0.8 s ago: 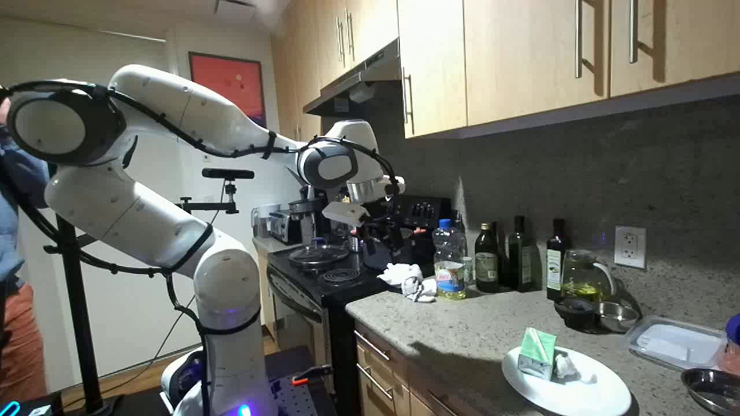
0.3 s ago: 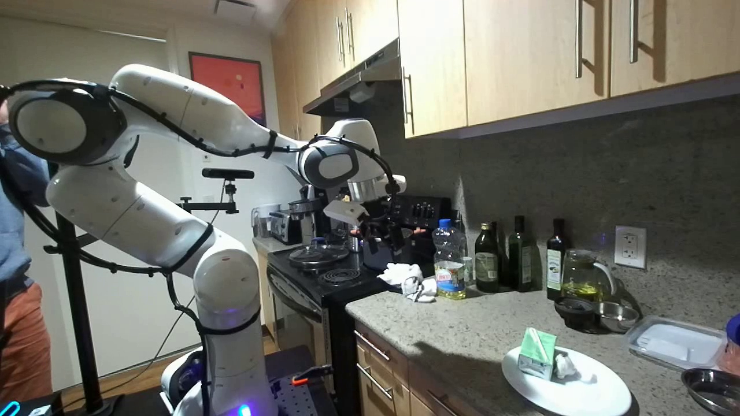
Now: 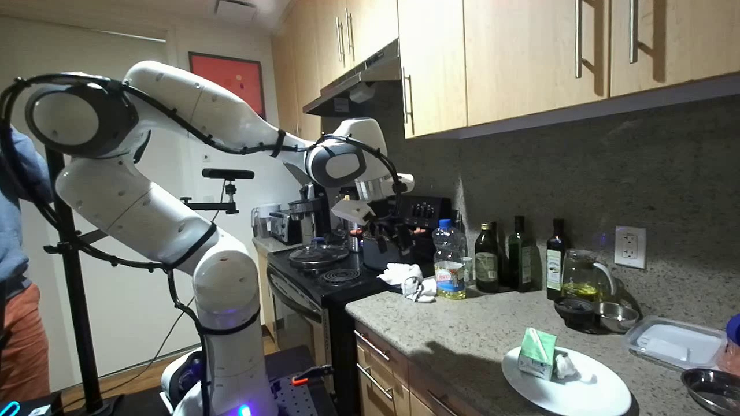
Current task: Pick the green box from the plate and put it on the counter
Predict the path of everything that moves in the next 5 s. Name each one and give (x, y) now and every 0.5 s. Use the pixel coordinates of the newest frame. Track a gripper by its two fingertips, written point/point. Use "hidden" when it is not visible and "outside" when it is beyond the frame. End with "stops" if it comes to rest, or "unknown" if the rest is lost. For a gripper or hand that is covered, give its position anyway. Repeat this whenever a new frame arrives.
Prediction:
gripper: (406, 261)/(386, 252) (441, 258)/(419, 249) (446, 264)/(424, 254) (484, 288)/(459, 277) (520, 307)/(490, 298) (521, 309)/(491, 302) (529, 310)/(492, 308) (530, 310)/(492, 309) (538, 323)/(498, 322) (557, 338)/(516, 336) (568, 341)/(527, 341)

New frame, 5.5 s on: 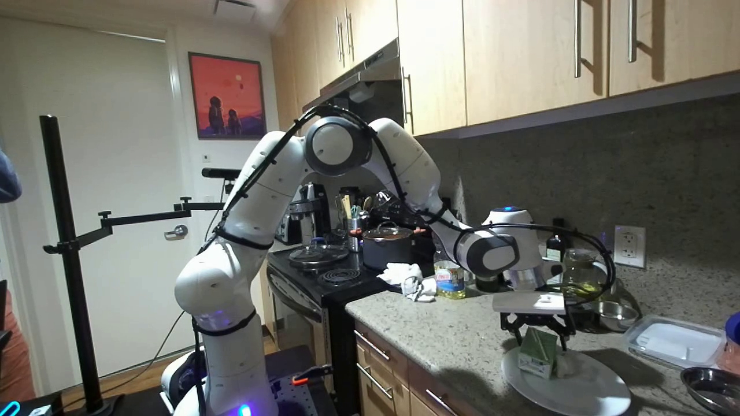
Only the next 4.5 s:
green box: (536, 354) (542, 354) (546, 350) (548, 335) (549, 299) (535, 292) (522, 290) (517, 317) stops
gripper: (563, 348)/(523, 345) (562, 347)/(533, 345) (563, 347)/(536, 346) (565, 332)/(539, 332) (563, 288)/(540, 291) (539, 257)/(516, 260) (533, 288)/(511, 287) (528, 313)/(504, 309) (533, 302)/(498, 299) (531, 276)/(496, 280)

